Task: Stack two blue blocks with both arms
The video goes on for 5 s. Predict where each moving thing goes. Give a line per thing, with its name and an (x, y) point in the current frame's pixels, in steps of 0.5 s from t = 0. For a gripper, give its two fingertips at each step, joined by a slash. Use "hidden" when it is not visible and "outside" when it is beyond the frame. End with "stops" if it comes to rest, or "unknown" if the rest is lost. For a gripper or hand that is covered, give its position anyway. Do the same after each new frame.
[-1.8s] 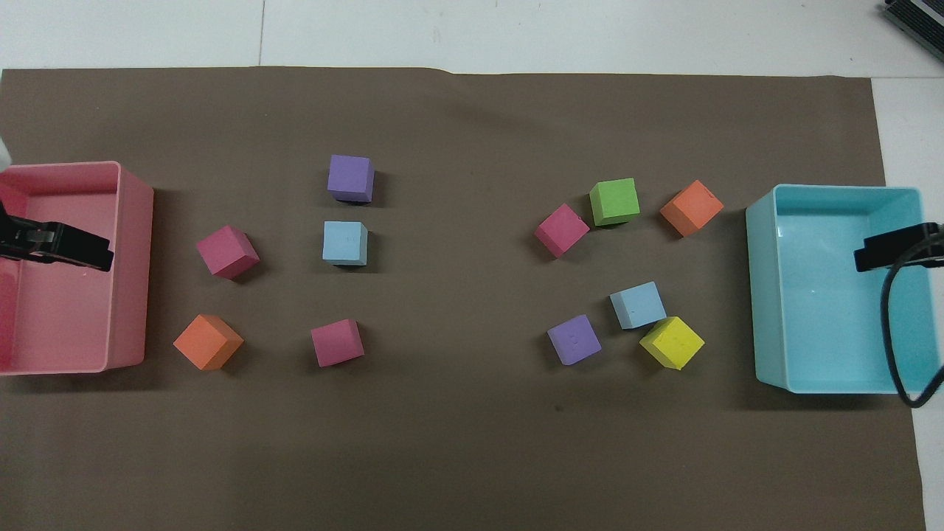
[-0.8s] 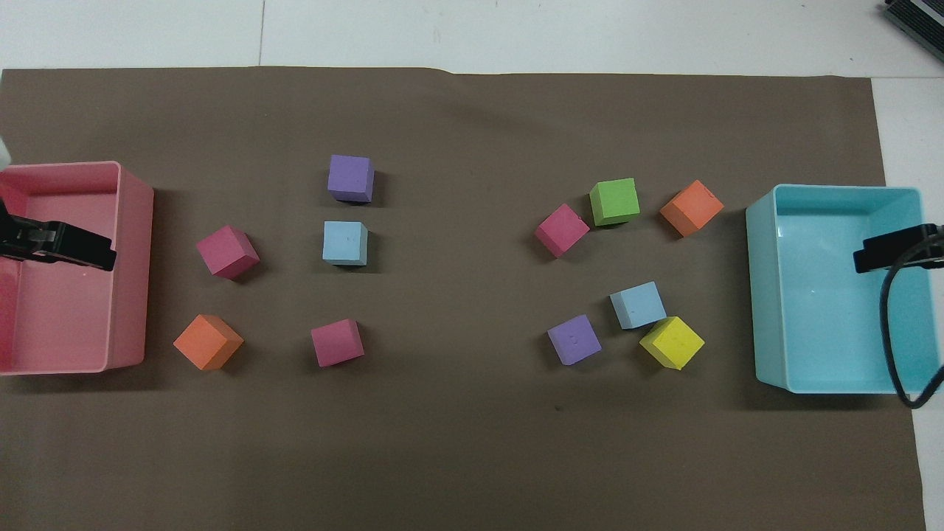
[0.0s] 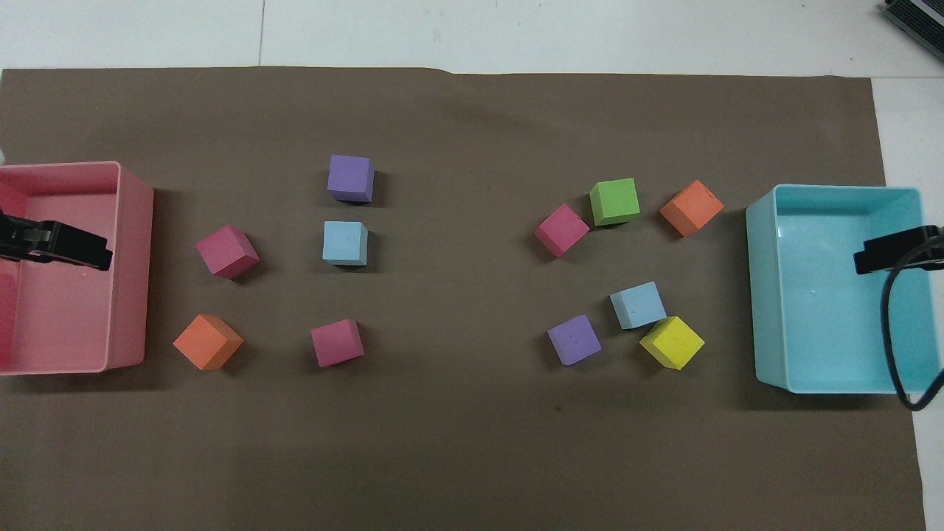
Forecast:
light blue block: (637, 305) (637, 305) (637, 305) (637, 305) (637, 305) (637, 305) (637, 305) (637, 303) (643, 282) hidden hidden
robot's right gripper: outside/(859, 263) (826, 243)/(752, 256) (742, 245)/(679, 260) (696, 258)/(642, 278) (673, 272)/(625, 292) (659, 280)/(615, 302) (658, 284)/(615, 306) (649, 285)/(622, 299) (662, 260)/(630, 270) (637, 256)/(603, 265) (554, 260)/(519, 267)

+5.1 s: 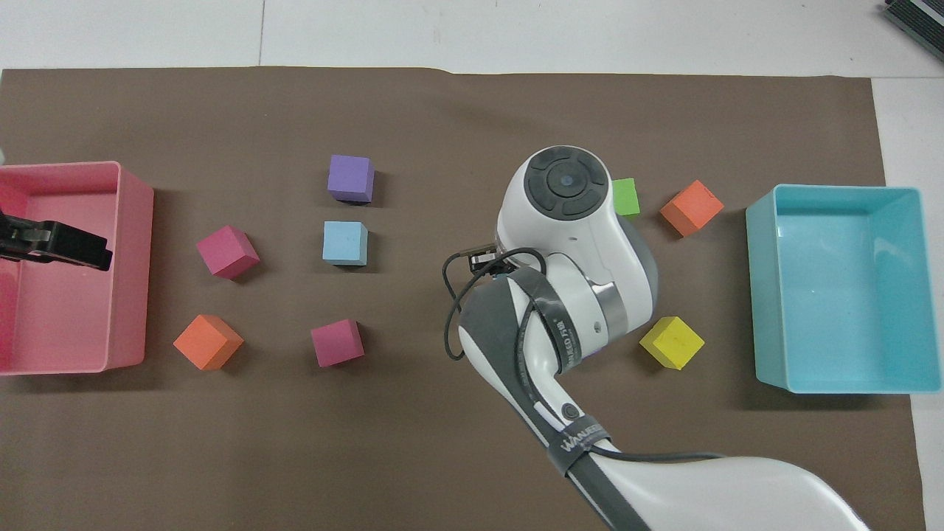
robot's right gripper: (533, 263)/(499, 269) (480, 266)/(447, 271) (466, 270)/(434, 275) (468, 282)/(437, 288) (469, 283)/(438, 290) (471, 283)/(438, 292) (481, 270)/(428, 283) (527, 251)/(468, 255) (544, 255)/(494, 258) (518, 276)/(482, 276) (491, 289)/(491, 289)

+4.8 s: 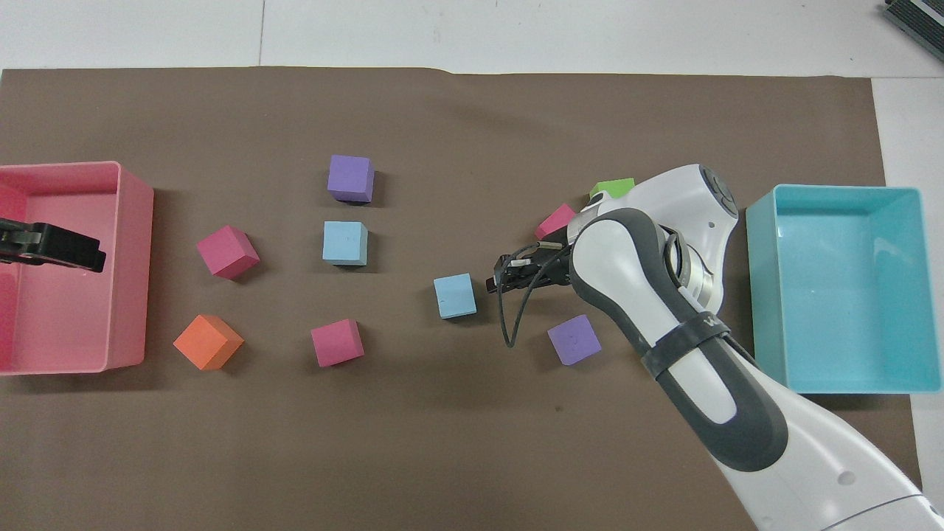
light blue block: (345, 243) (345, 243) (345, 243) (345, 243) (345, 243) (346, 243) (372, 249) (414, 264) (443, 280) (451, 285) hidden
robot's left gripper: (91, 259)/(4, 252) (182, 209)/(103, 194) (314, 211)/(252, 199) (363, 236)/(309, 230) (371, 245)/(320, 239) (361, 241)/(329, 239) (390, 244)/(355, 247) (449, 274)/(415, 282) (462, 280)/(428, 288) (469, 283)/(435, 290) (472, 287)/(438, 292)

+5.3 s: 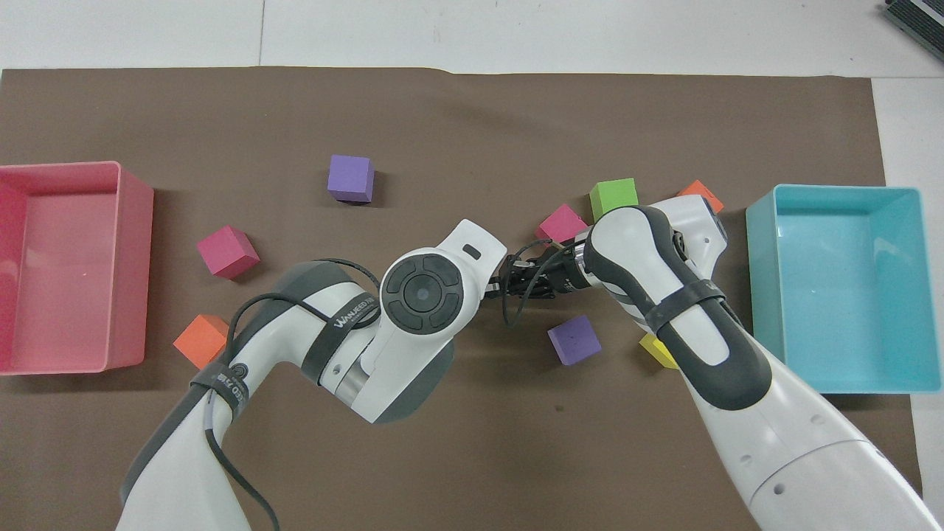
robot's left gripper: (477, 293)/(442, 298) (474, 294)/(440, 299) (472, 293)/(438, 298) (474, 293)/(435, 298) (482, 288)/(427, 297) (426, 258)/(362, 265) (253, 232)/(178, 221) (130, 223)/(39, 205) (116, 246)/(25, 230) (116, 253)/(31, 241) (117, 254)/(32, 242)
robot's right gripper: (488, 292)/(488, 292) (488, 292)/(488, 292) (488, 292)/(488, 292) (488, 292)/(488, 292) (488, 292)/(488, 292) (488, 292)/(487, 292) (495, 286)/(495, 286) (542, 269)/(530, 267) (636, 245)/(587, 240) (728, 255)/(669, 249) (802, 279)/(739, 265)

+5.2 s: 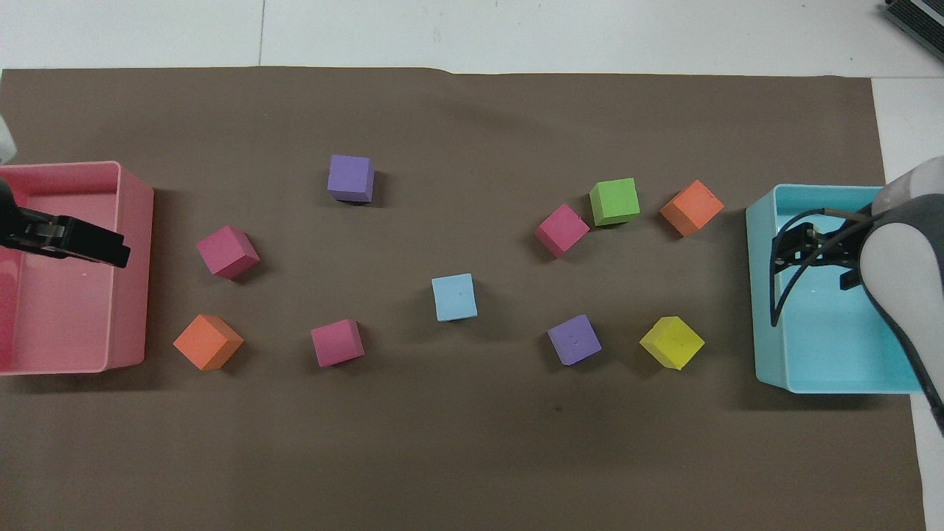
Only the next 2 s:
robot's right gripper: (839, 280)/(774, 265) (888, 268)/(816, 254) outside/(878, 228) outside/(879, 232) (936, 242)/(850, 248)

